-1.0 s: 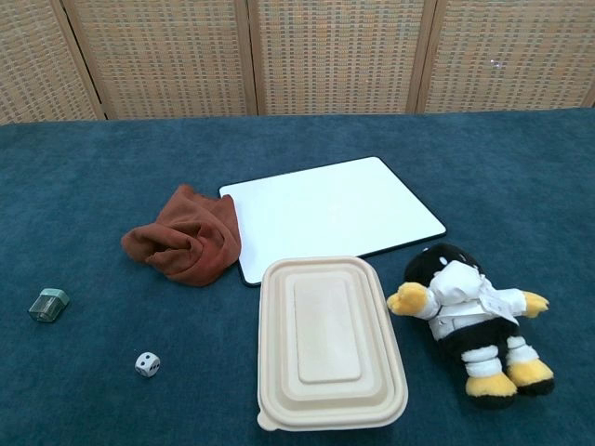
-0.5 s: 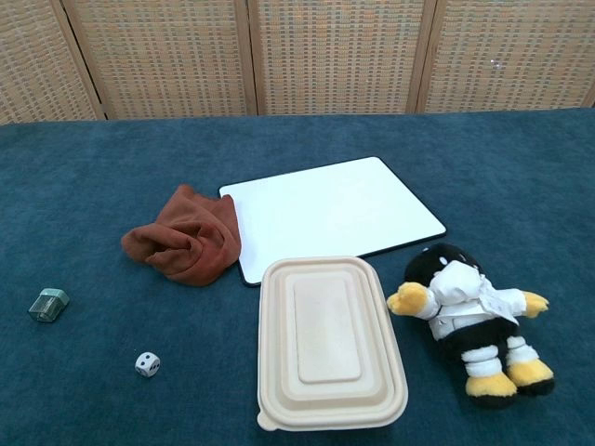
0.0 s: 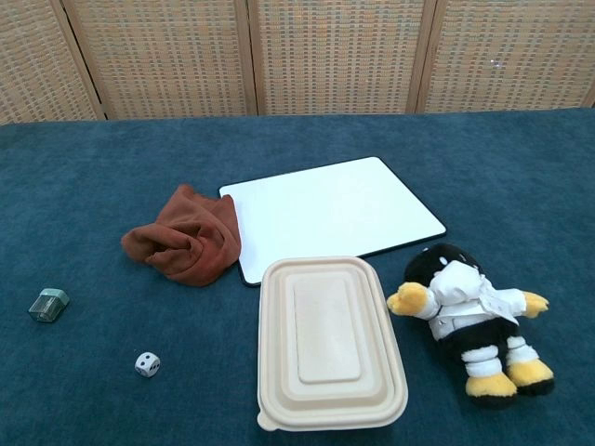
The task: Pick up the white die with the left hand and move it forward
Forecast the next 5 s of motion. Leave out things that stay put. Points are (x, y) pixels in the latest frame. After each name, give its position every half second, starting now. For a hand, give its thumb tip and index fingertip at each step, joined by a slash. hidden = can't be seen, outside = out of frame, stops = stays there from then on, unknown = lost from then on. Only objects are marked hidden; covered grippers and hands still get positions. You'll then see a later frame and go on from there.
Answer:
white die: (148, 364) (148, 364) (148, 364) (148, 364) (148, 364) (148, 364) (148, 364) (148, 364) (144, 366) (135, 363) (135, 272)
left robot hand: outside outside (25, 311)/(68, 253) (59, 328)/(102, 272) (91, 354)/(134, 303) (123, 368)/(160, 322) (130, 375)/(165, 332) (134, 372)/(159, 339) (138, 377)/(151, 352) (131, 375)/(139, 354) (133, 283)/(139, 261)

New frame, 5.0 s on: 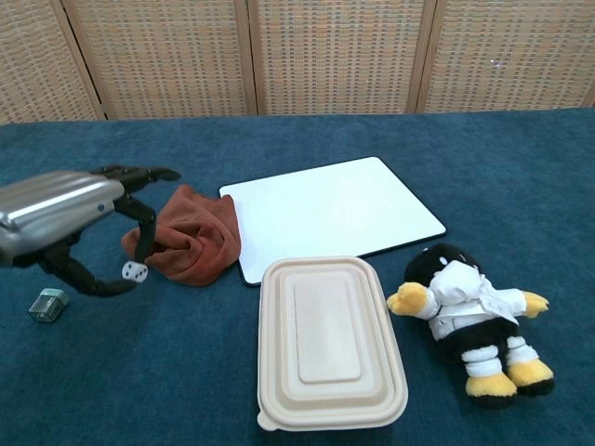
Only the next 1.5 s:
white die: (135, 272) (123, 152) (109, 93) (198, 140)
left robot hand: (133, 283)/(139, 261) (124, 163)/(125, 141) (111, 103)/(110, 82) (94, 101)/(115, 48)

